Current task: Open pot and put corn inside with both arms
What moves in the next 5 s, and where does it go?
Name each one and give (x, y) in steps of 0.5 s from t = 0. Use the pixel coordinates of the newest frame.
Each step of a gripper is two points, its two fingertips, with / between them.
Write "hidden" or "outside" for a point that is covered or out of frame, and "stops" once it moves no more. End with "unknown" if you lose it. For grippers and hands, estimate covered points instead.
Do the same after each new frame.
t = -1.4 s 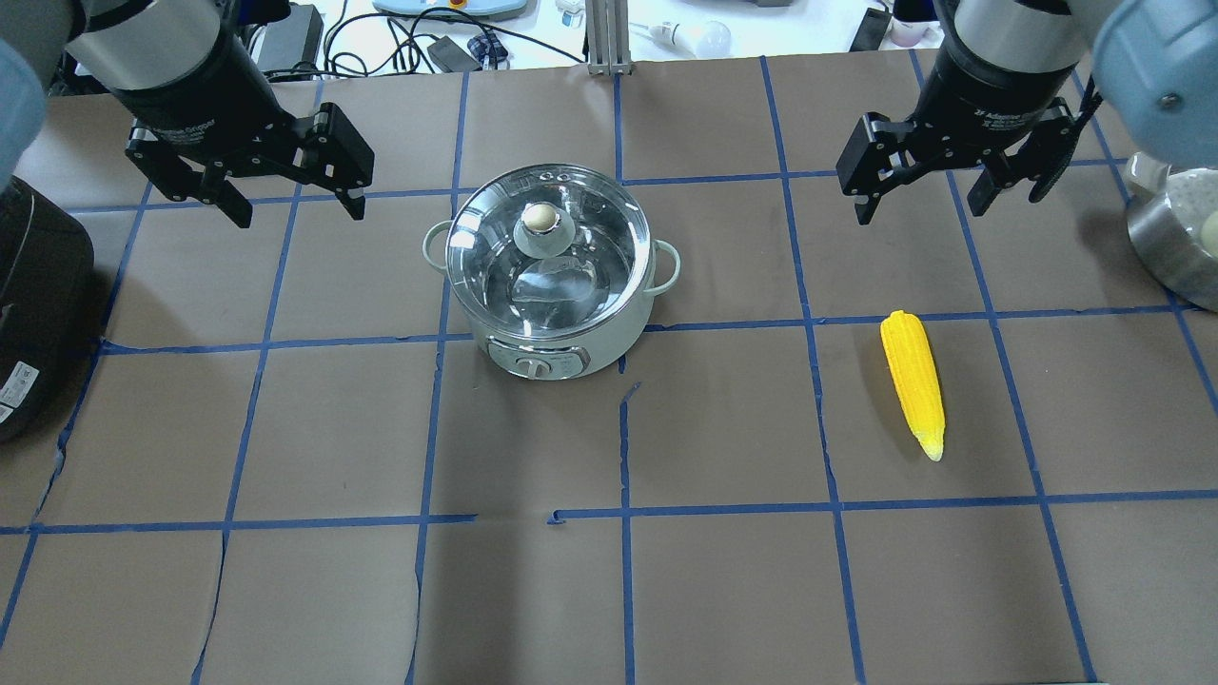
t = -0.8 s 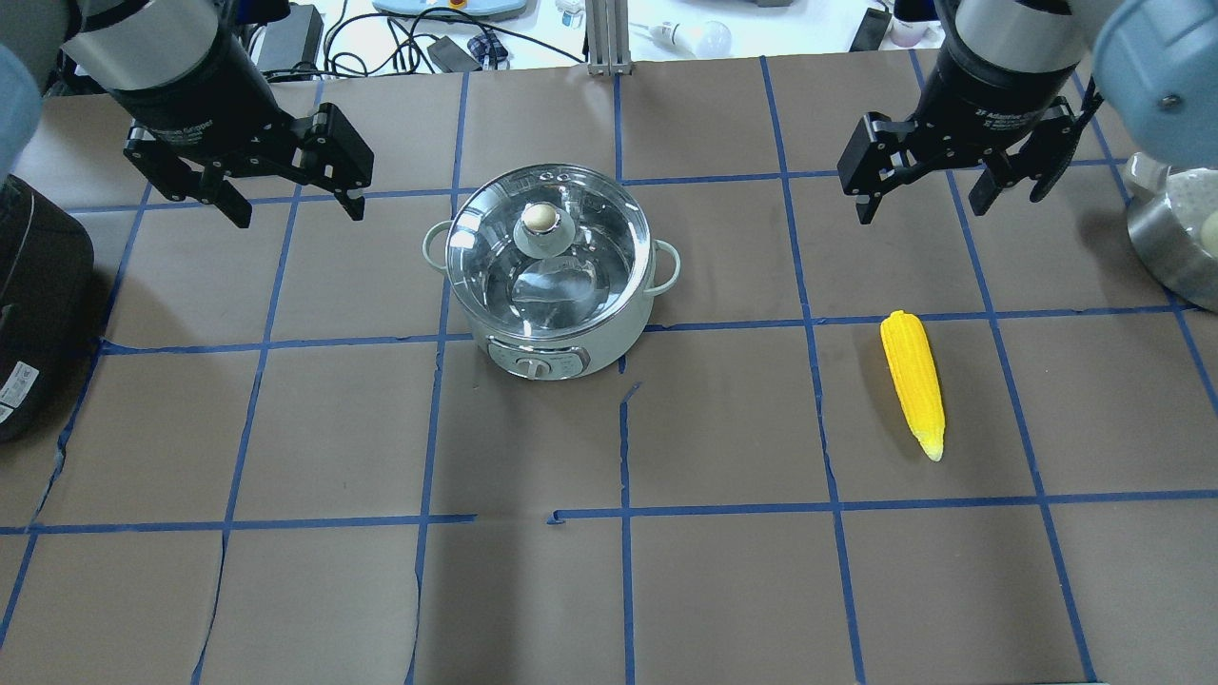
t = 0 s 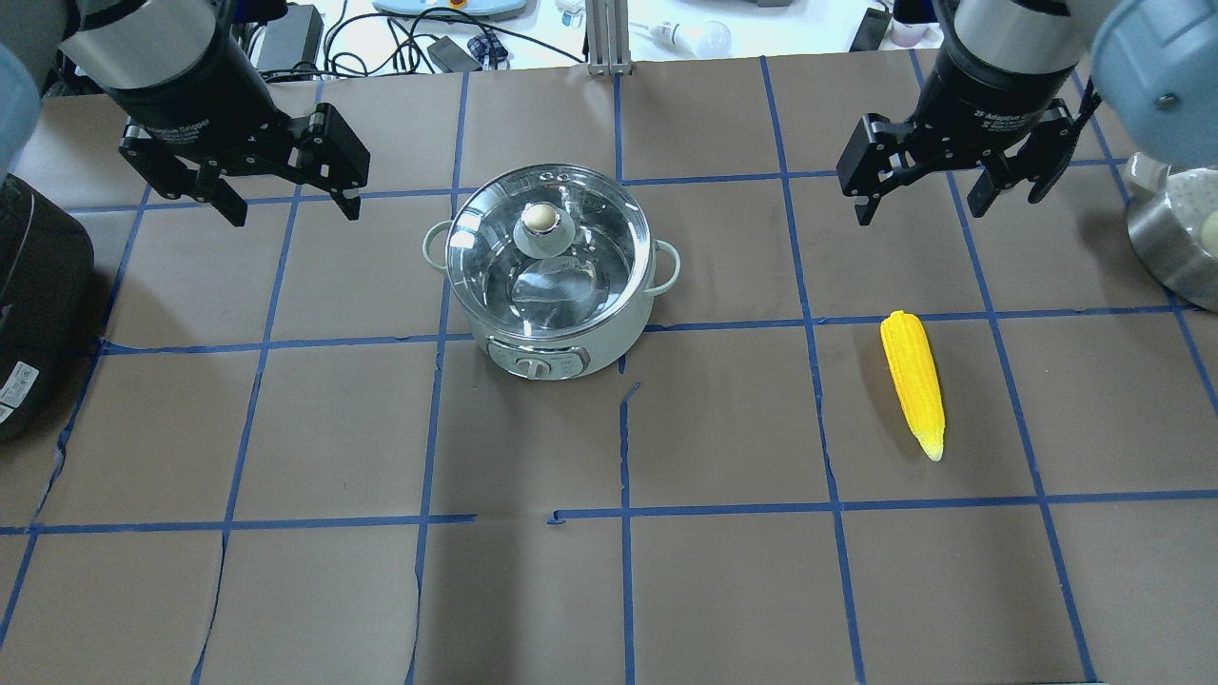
glass pot lid: (548, 251) (548, 251) (548, 251) (548, 251) (548, 251) (548, 251) (548, 251) (545, 248) (466, 221) (350, 218) (233, 269)
yellow corn cob: (913, 382) (913, 382) (913, 382) (913, 382) (913, 382) (913, 382) (913, 382) (917, 370) (862, 284) (739, 219) (573, 223)
robot's left gripper: (250, 219)/(354, 212) (254, 223)/(357, 215) (259, 223)/(361, 215) (381, 192)/(468, 181) (493, 215)/(571, 205) (500, 227)/(572, 221) (505, 229)/(571, 223) (518, 229)/(560, 225) (481, 201)/(524, 196) (309, 180)/(353, 174) (197, 251)/(237, 247)
robot's right gripper: (864, 218)/(968, 211) (868, 218)/(972, 211) (868, 216)/(970, 209) (902, 217)/(1002, 210) (917, 269)/(999, 263) (890, 338)/(962, 334) (873, 365)/(939, 362) (890, 362)/(924, 361) (868, 264)/(904, 264) (723, 181)/(756, 186) (560, 193)/(589, 196)

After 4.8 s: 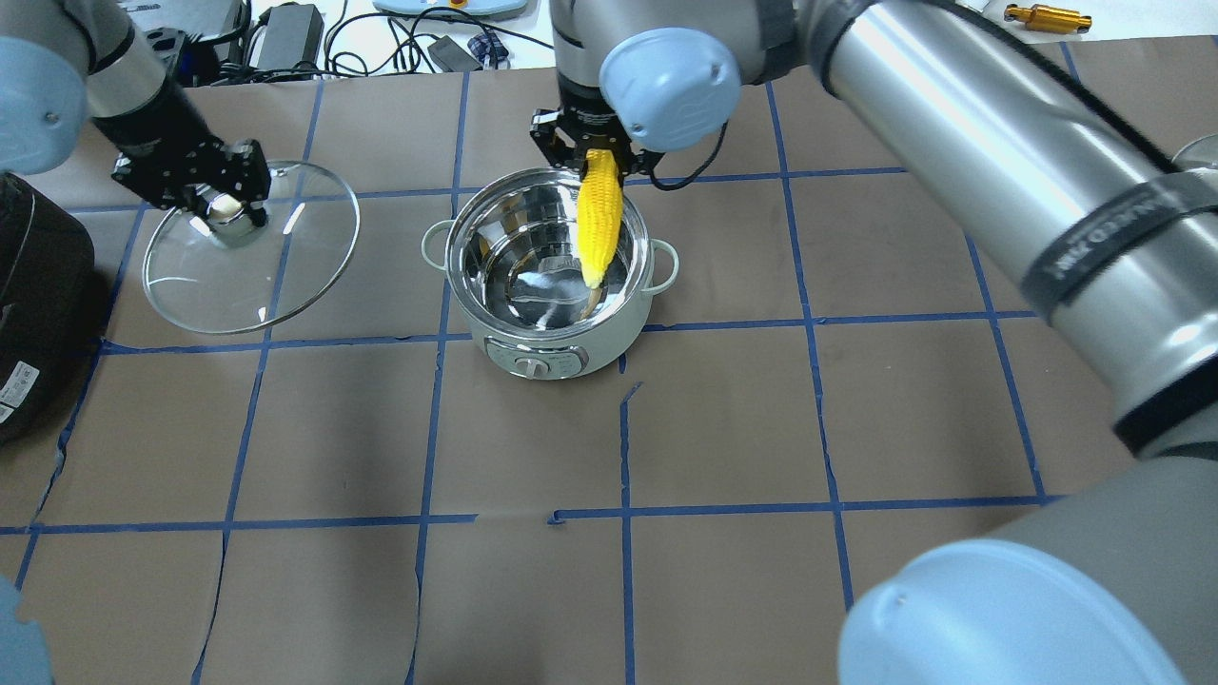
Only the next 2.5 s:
glass pot lid: (251, 245) (220, 311) (228, 337) (242, 349) (251, 356) (251, 356)
yellow corn cob: (599, 213) (550, 248) (549, 267) stops
robot's left gripper: (222, 225)/(263, 221) (190, 300)/(227, 299) (205, 320)/(241, 320) (215, 331)/(250, 330) (208, 330)/(257, 327) (225, 257)/(300, 247)
robot's right gripper: (592, 186)/(622, 189) (533, 225)/(563, 225) (521, 222)/(585, 221) (599, 164)/(681, 168) (773, 130)/(867, 138) (885, 164)/(986, 170)

